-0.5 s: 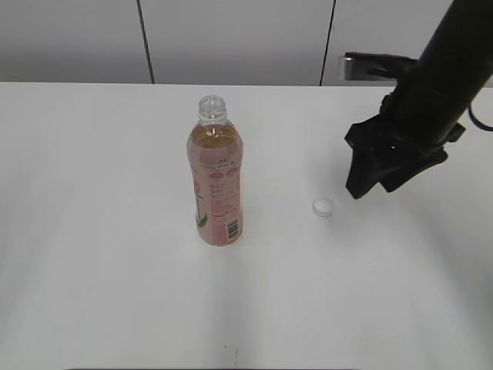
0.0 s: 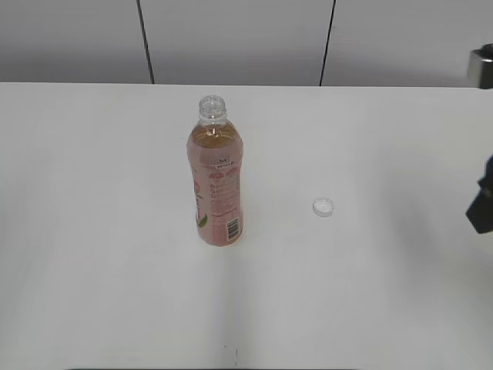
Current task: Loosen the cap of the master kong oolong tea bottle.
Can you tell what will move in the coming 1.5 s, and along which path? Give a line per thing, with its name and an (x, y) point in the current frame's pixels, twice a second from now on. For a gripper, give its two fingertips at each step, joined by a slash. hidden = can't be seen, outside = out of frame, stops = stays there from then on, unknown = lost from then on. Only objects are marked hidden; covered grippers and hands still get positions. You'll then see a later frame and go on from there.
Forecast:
robot's right gripper: (474, 224)/outside outside outside outside

